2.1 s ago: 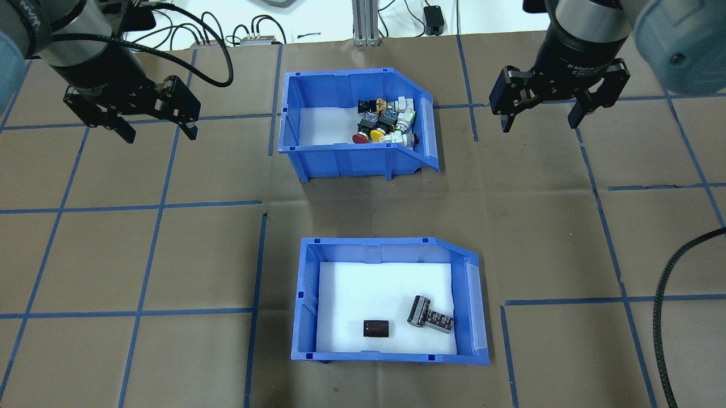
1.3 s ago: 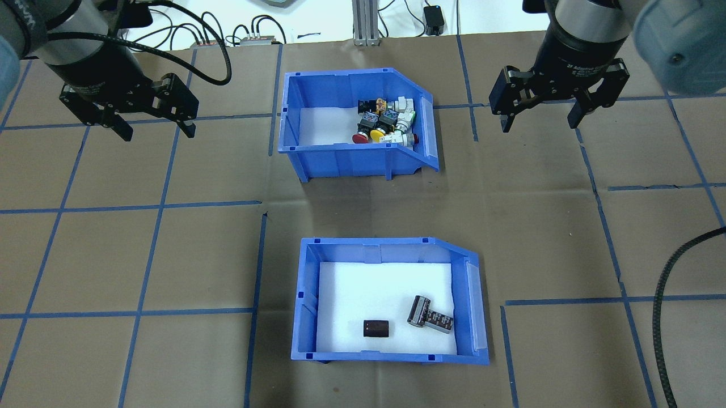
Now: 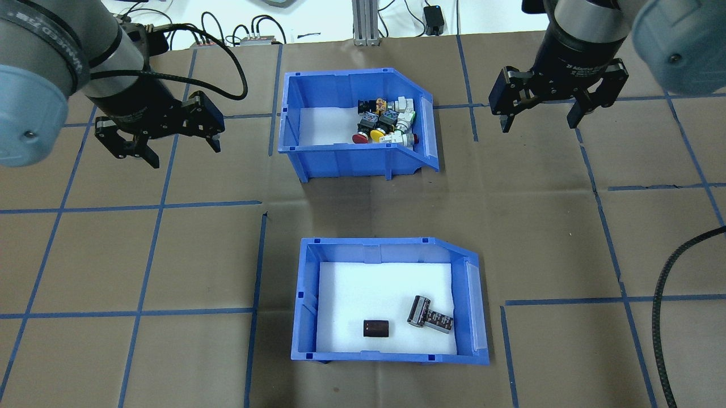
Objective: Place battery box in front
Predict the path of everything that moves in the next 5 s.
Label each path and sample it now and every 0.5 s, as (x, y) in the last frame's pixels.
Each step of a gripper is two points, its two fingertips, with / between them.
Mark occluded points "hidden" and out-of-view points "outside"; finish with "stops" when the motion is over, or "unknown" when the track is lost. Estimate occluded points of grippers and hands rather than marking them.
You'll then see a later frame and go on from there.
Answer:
blue bin with colourful push buttons: (357, 124) (357, 124) (357, 124) (357, 124) (357, 124) (357, 124) (357, 124) (357, 124) (357, 124) (358, 121) (365, 102)
robot's left gripper: (160, 163)/(217, 148) (223, 198)/(276, 168) (304, 283)/(335, 233) (343, 347)/(358, 290) (357, 371)/(368, 314) (354, 382)/(365, 325) (353, 385)/(362, 331) (359, 388)/(365, 342) (367, 376)/(369, 357) (371, 360)/(371, 359) (368, 347)/(368, 347)
robot's right gripper: (506, 127)/(569, 124) (507, 125)/(570, 121) (493, 134)/(553, 122) (466, 134)/(509, 102) (401, 129)/(425, 88) (345, 150)/(357, 108) (332, 163)/(337, 123) (334, 167)/(337, 129) (335, 163)/(336, 147) (337, 153)/(337, 153) (345, 134)/(345, 134)

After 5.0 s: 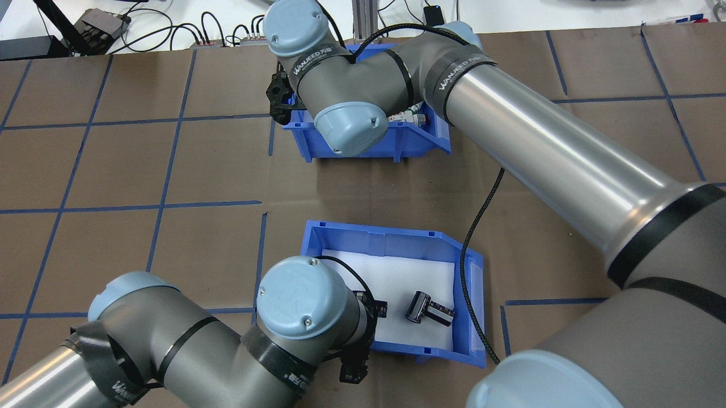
blue bin with black batteries: (391, 291) (354, 254) (296, 188) (260, 130) (294, 100) (349, 86) (380, 99) (386, 106) stops
blue bin with colourful push buttons: (365, 102) (398, 78) (461, 88) (519, 110) (548, 141) (558, 162) (559, 173) (559, 187) (558, 203) (531, 220) (501, 233)
robot's left gripper: (368, 347)/(368, 347) (325, 300)/(325, 300) (254, 226)/(254, 226) (235, 161)/(235, 161) (274, 131)/(274, 131) (334, 117)/(334, 116) (371, 131)/(371, 128) (370, 154)/(370, 118) (339, 154)/(344, 117) (230, 128)/(263, 92) (171, 88)/(225, 75)
robot's right gripper: (345, 134)/(345, 134) (384, 105)/(384, 105) (459, 115)/(459, 115) (525, 147)/(525, 147) (558, 186)/(558, 186) (562, 202)/(562, 202) (565, 210)/(565, 210) (566, 232)/(566, 232) (563, 252)/(563, 252) (533, 267)/(533, 267) (493, 282)/(493, 282)

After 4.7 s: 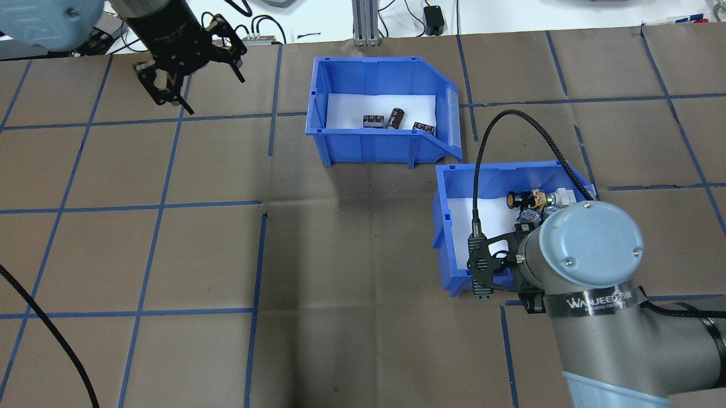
blue bin with colourful push buttons: (520, 227) (486, 236) (443, 231) (412, 228) (409, 235) (412, 241) stops
robot's left gripper: (192, 109)/(238, 80) (158, 81)/(213, 77) (138, 81)/(195, 86) (146, 99)/(202, 103) (150, 106)/(205, 110) (174, 108)/(225, 107) (176, 121)/(228, 120) (173, 122)/(225, 121) stops
robot's right gripper: (517, 274)/(517, 274) (477, 284)/(477, 284) (433, 281)/(433, 281) (396, 280)/(396, 280) (395, 288)/(395, 284) (400, 320)/(395, 268) (416, 310)/(415, 255) (460, 269)/(478, 216) (491, 218)/(536, 184) (491, 176)/(551, 168) (488, 148)/(550, 151)

